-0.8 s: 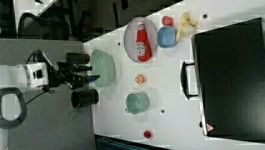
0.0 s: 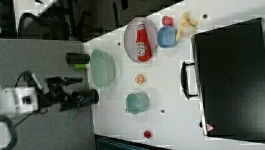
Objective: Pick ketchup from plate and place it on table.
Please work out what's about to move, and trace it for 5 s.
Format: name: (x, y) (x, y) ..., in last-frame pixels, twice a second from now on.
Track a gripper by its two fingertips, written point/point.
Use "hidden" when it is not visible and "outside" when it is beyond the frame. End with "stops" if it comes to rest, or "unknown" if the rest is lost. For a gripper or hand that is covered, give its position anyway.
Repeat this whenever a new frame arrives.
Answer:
red ketchup bottle: (143, 43) (143, 43) (143, 43) (143, 43) (142, 41) (142, 39) (141, 37) (134, 42) (130, 55) (125, 70) (133, 82)
black robot gripper: (90, 99)/(82, 80) (107, 85)/(100, 72) (125, 71)/(118, 64) (143, 57)/(136, 55) (145, 52)/(140, 51) (148, 47)/(142, 46) (149, 43)/(144, 43) (143, 49)/(137, 48) (139, 62)/(133, 61) (136, 78)/(130, 77) (144, 91)/(138, 90)

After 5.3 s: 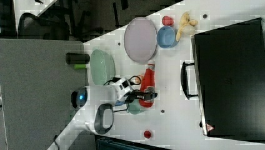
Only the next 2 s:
red ketchup bottle: (148, 86) (159, 85) (166, 85) stops
black robot gripper: (157, 95)/(152, 94) (161, 94)/(155, 94) (149, 96)/(142, 92) (112, 103)/(103, 89) (92, 107)/(83, 88)

